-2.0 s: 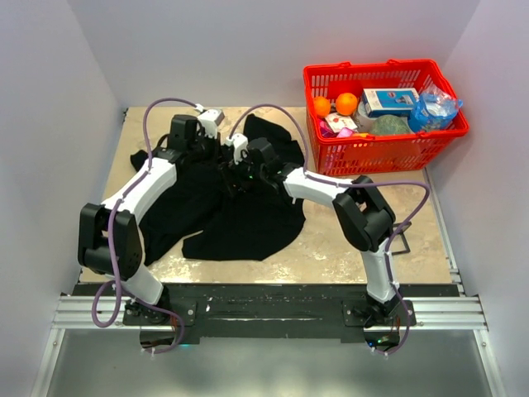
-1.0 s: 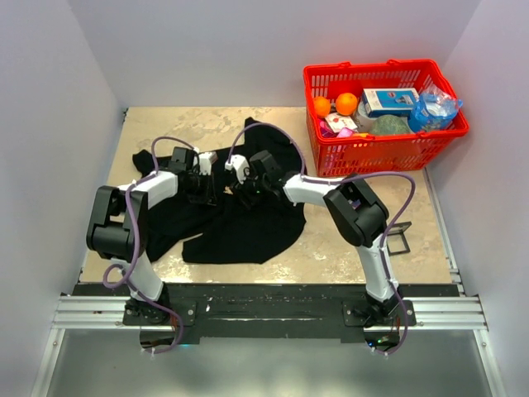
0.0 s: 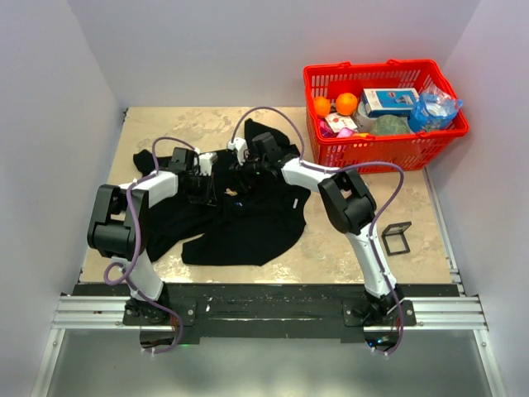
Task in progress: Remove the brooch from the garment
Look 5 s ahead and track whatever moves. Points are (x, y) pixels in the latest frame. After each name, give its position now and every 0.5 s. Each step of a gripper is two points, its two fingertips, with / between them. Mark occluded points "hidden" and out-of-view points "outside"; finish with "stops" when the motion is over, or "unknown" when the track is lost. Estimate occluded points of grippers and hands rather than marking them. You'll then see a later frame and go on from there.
gold brooch: (231, 192) (230, 191) (230, 191) (230, 190) (230, 190) (230, 190) (228, 187) (225, 181) (222, 177) hidden (233, 174)
robot's left gripper: (216, 204)/(216, 204) (216, 204)/(216, 204) (216, 204)/(216, 204) (216, 204)/(216, 204) (216, 204)/(216, 204) (216, 204)/(216, 204) (215, 204)/(215, 204) (218, 203)/(218, 203) (225, 186)/(225, 186) (217, 158)/(219, 158) (210, 171)/(215, 171)
robot's right gripper: (231, 189)/(236, 180) (231, 193)/(236, 185) (231, 188)/(233, 186) (233, 163)/(234, 161) (229, 186)/(231, 182) (228, 188)/(231, 184) (229, 186)/(230, 184) (224, 167)/(224, 167) (223, 168)/(223, 168) (226, 156)/(227, 156) (234, 165)/(234, 165)

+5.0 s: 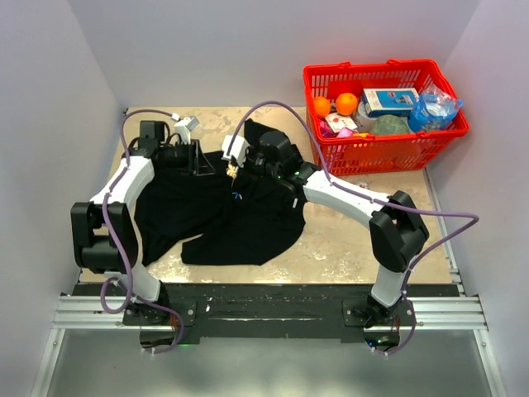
gold brooch: (232, 171) (254, 214) (253, 234) (253, 240) (253, 240) (253, 240) (253, 240) (253, 239) (252, 238) (249, 235) (248, 234)
robot's left gripper: (210, 170)/(215, 171) (208, 182)/(214, 182) (207, 188)/(213, 189) (213, 200)/(218, 200) (238, 214)/(240, 215) (247, 216)/(249, 217) (251, 224)/(252, 228) (256, 231)/(257, 234) (252, 227)/(254, 230) (250, 228)/(250, 228) (245, 217)/(246, 219)
robot's right gripper: (234, 163)/(234, 163) (253, 206)/(253, 205) (251, 226)/(251, 226) (251, 233)/(251, 221) (259, 231)/(261, 219) (276, 210)/(281, 201) (294, 169)/(302, 161) (302, 164)/(310, 157) (302, 169)/(311, 161) (298, 178)/(305, 171) (269, 213)/(276, 207)

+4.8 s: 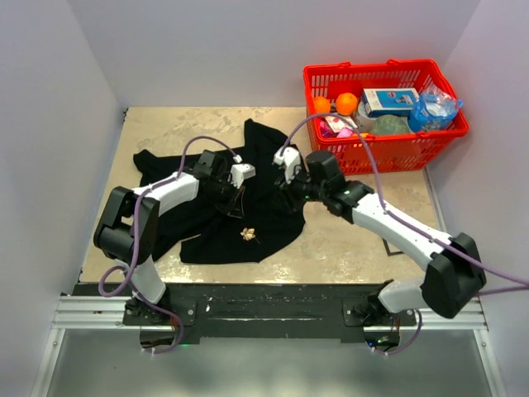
gold brooch: (248, 234) (248, 234) (248, 234) (245, 234) (242, 230) (242, 226) (243, 223) hidden hidden hidden hidden
robot's left gripper: (244, 216)/(244, 216) (248, 225)/(250, 228) (246, 227)/(248, 230) (248, 227)/(249, 229) (252, 227)/(252, 227) (245, 223)/(245, 223) (248, 211)/(248, 211) stops
robot's right gripper: (274, 202)/(280, 195) (277, 205)/(284, 200) (281, 198)/(289, 193) (281, 198)/(289, 193) (281, 199)/(288, 194) (268, 223)/(274, 214) (249, 243)/(256, 217) (247, 236)/(254, 209) (239, 226)/(248, 199) (236, 217)/(248, 190) (244, 215)/(259, 191)

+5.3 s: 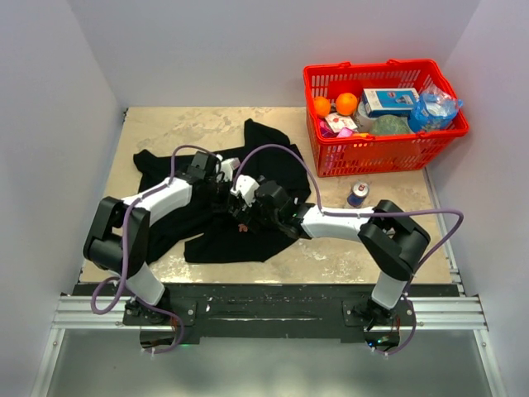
gold brooch: (243, 227) (244, 226) hidden hidden hidden hidden hidden (258, 239) (258, 245) stops
robot's left gripper: (244, 215)/(244, 215) (236, 213)/(242, 216) (240, 219)/(251, 235) (237, 217)/(246, 229) (239, 219)/(242, 224) (241, 211)/(241, 211) (257, 208)/(257, 208) (256, 240)/(256, 240) stops
robot's right gripper: (246, 217)/(262, 195) (268, 201)/(287, 181) (278, 188)/(300, 167) (290, 185)/(314, 165) (291, 186)/(314, 166) (291, 186)/(314, 167) (289, 189)/(312, 169) (280, 225)/(294, 204) (260, 245)/(272, 229) (255, 239)/(268, 226) (256, 240)/(265, 226)

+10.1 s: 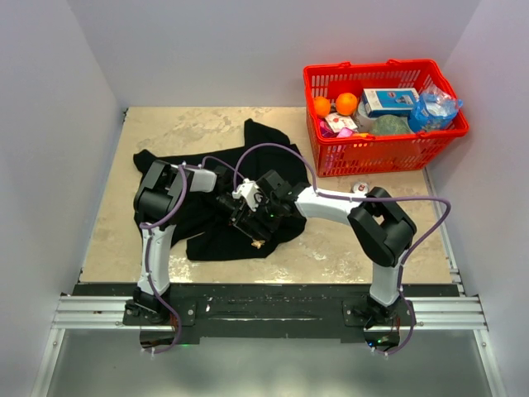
gold brooch: (258, 242) (258, 242) (258, 240) (257, 236) (258, 220) (259, 204) hidden hidden (256, 204) hidden hidden
robot's left gripper: (255, 236)/(255, 236) (255, 236)/(255, 236) (255, 236)/(255, 236) (255, 232)/(255, 232) (255, 215)/(255, 215) (255, 200)/(255, 200) (255, 185)/(255, 185) (257, 187)/(257, 187) (253, 199)/(253, 199) (250, 215)/(250, 215) (239, 220)/(239, 221)
robot's right gripper: (256, 238)/(264, 222) (256, 238)/(263, 222) (248, 223)/(257, 206) (265, 199)/(277, 179) (276, 181)/(290, 157) (280, 191)/(290, 167) (265, 196)/(267, 173) (262, 194)/(261, 176) (283, 168)/(290, 154) (279, 159)/(292, 149) (271, 184)/(282, 176)

